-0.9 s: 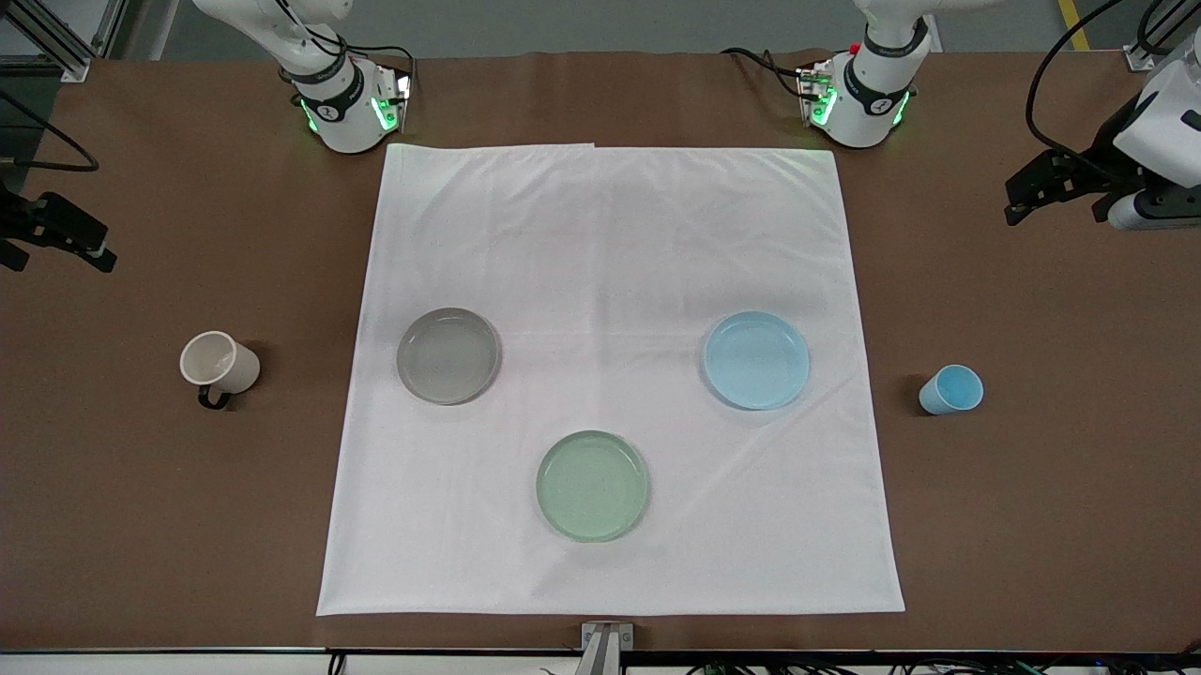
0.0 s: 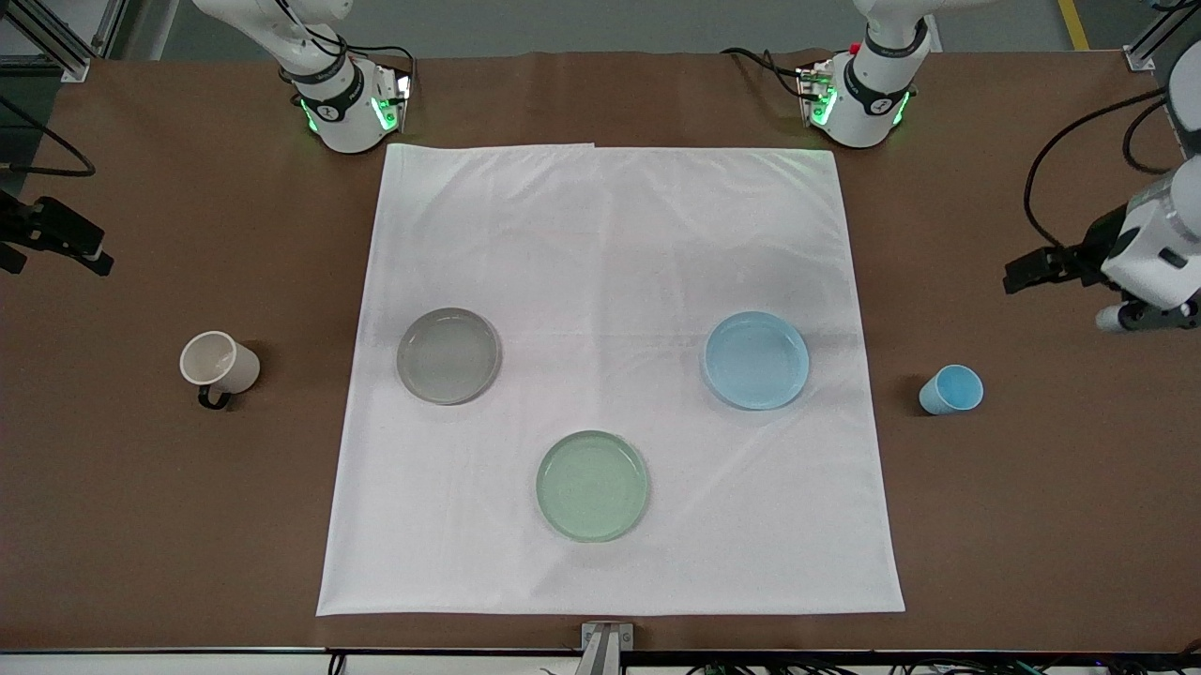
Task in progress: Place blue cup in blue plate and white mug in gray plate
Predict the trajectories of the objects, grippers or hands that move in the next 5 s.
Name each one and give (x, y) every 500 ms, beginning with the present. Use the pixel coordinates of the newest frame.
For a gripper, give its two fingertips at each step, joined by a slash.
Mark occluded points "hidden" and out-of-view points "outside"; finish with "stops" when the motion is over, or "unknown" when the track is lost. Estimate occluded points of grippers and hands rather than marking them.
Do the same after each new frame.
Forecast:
blue cup: (951, 390) (951, 390) (951, 390) (951, 390) (921, 385) (852, 372) (775, 359) (757, 356) stops
white mug with black handle: (220, 366) (220, 366) (220, 366) (220, 366) (220, 366) (220, 366) (220, 366) (216, 364) (216, 348) (295, 345) (389, 345)
robot's left gripper: (1009, 286)/(1078, 280) (982, 353)/(1040, 344) (961, 383)/(1007, 374) (957, 391)/(974, 388) (942, 389)/(943, 389) (868, 374)/(870, 374) (780, 357)/(782, 357) (764, 359)/(783, 354) (798, 389)/(849, 372) (918, 387)/(980, 369) (1012, 336)/(1089, 323)
robot's right gripper: (25, 267)/(106, 269) (60, 309)/(132, 313) (107, 397)/(166, 396) (149, 409)/(202, 409) (174, 407)/(223, 407) (189, 403)/(220, 401) (194, 403)/(218, 401) (204, 401)/(215, 400) (208, 390)/(219, 389) (306, 370)/(318, 369) (407, 373)/(419, 373)

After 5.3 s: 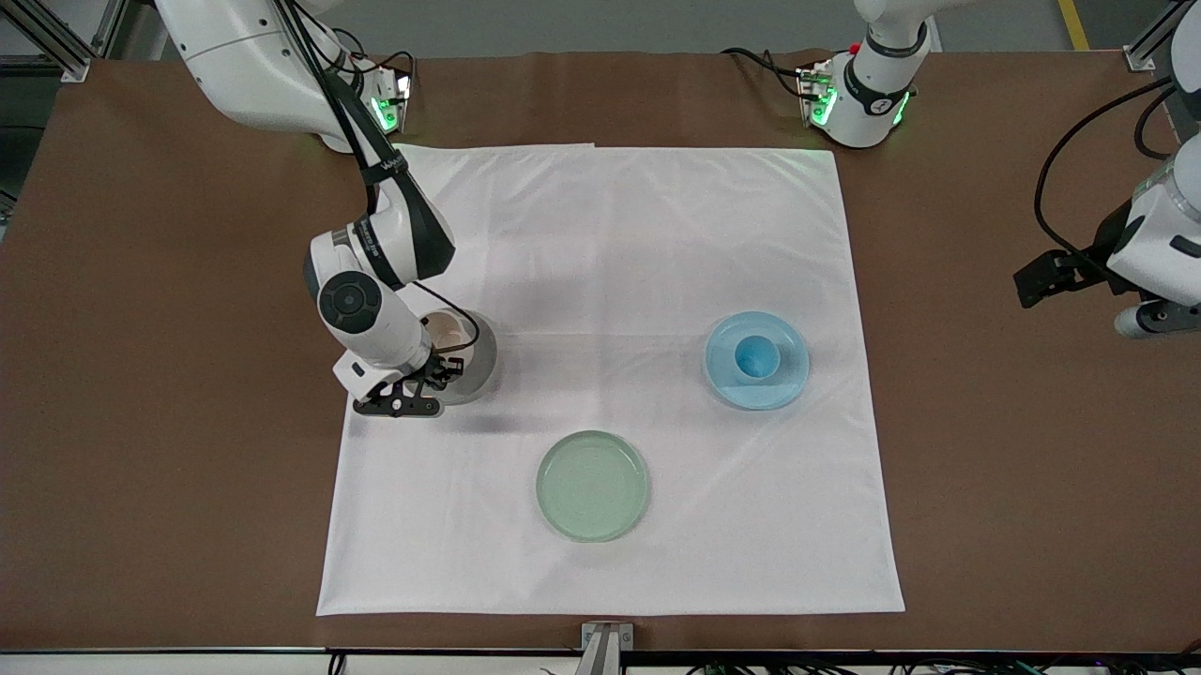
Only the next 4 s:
robot's left gripper: (1025, 300)/(1107, 289) (1019, 245)/(1099, 238) (1001, 207)/(1078, 201) (998, 200)/(1076, 194) stops
robot's right gripper: (431, 381)/(442, 381) (433, 382)/(444, 382) (400, 349)/(449, 353) (271, 251)/(336, 260) (130, 234)/(198, 235) (60, 232)/(137, 234) outside/(79, 241) outside/(74, 255) outside/(72, 254)

